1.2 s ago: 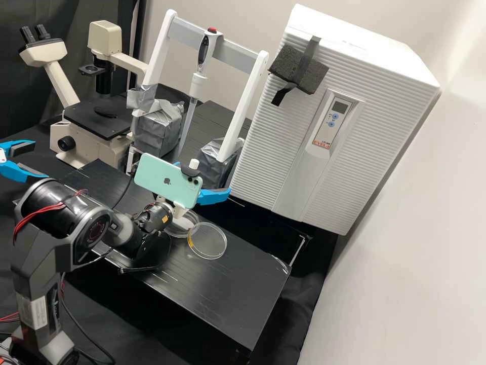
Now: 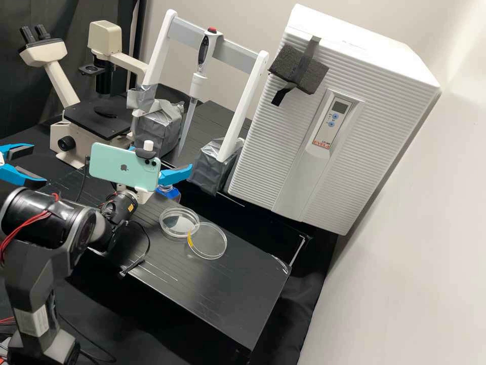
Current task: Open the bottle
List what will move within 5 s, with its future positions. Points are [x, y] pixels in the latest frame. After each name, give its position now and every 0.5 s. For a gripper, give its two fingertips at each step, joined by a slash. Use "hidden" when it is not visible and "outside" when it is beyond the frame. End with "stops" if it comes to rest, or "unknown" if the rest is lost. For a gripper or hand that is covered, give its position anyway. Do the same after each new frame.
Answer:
robot's left gripper: [35, 180]/[22, 147] [37, 179]/[24, 145] [38, 177]/[25, 142] [39, 176]/[26, 141] [40, 179]/[29, 144] [40, 178]/[28, 145] [40, 179]/[28, 146] [41, 179]/[28, 146] [42, 177]/[29, 144] [43, 178]/[30, 145] [41, 167]/[23, 135]
robot's right gripper: [194, 171]/[123, 148] [204, 177]/[137, 153] [186, 167]/[170, 161] [195, 187]/[127, 164] [169, 173]/[152, 167] [174, 172]/[157, 167] [174, 173]/[157, 167] [174, 175]/[157, 169] [174, 173]/[157, 168] [176, 167]/[158, 161] [146, 179]/[126, 174]

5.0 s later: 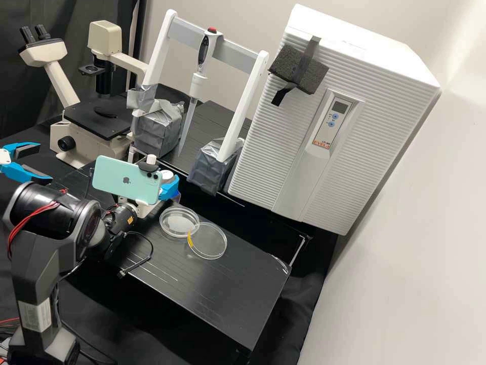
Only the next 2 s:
white bottle cap: [167, 177] [168, 173] [169, 169] [162, 170] [144, 178]
robot's left gripper: [41, 179]/[28, 146] [42, 177]/[30, 144] [43, 178]/[30, 145] [41, 167]/[23, 134] [42, 161]/[24, 128]
robot's right gripper: [174, 175]/[157, 169] [174, 173]/[157, 167] [175, 168]/[158, 161] [145, 179]/[126, 174] [149, 195]/[130, 190]

